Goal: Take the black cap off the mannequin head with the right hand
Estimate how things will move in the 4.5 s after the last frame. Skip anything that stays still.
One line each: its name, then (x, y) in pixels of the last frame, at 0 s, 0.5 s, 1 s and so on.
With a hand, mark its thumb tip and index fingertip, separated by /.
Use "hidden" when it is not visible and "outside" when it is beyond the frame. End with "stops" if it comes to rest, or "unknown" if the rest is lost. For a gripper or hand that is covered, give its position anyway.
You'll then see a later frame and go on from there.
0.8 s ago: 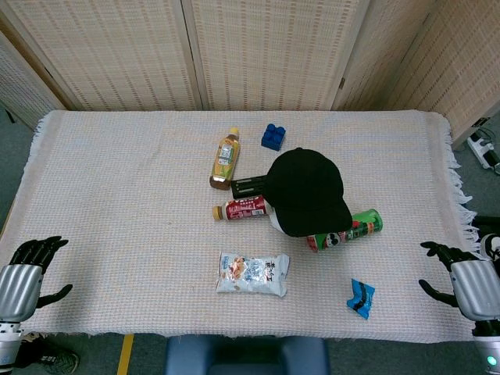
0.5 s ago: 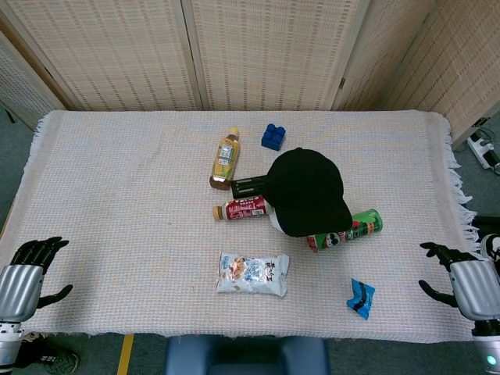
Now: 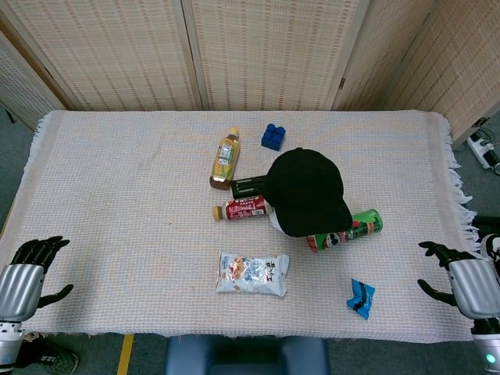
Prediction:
black cap: (306, 192) (306, 192) (306, 192) (306, 191) (307, 184) (321, 165) (369, 157) (373, 168) (360, 177) (362, 180)
left robot hand: (73, 286)/(70, 241) (76, 284)/(73, 240) (74, 285)/(71, 241) (72, 287)/(70, 246) (72, 288)/(71, 248) (75, 287)/(74, 248) (80, 287)/(79, 247) (78, 288)/(78, 248) stops
right robot hand: (418, 280)/(419, 245) (398, 262)/(397, 228) (348, 240)/(344, 205) (331, 227)/(325, 203) (324, 212)/(318, 195) (339, 193)/(334, 177) (379, 182)/(373, 165) (382, 187)/(376, 172) (366, 199)/(362, 181) (367, 223)/(369, 175)

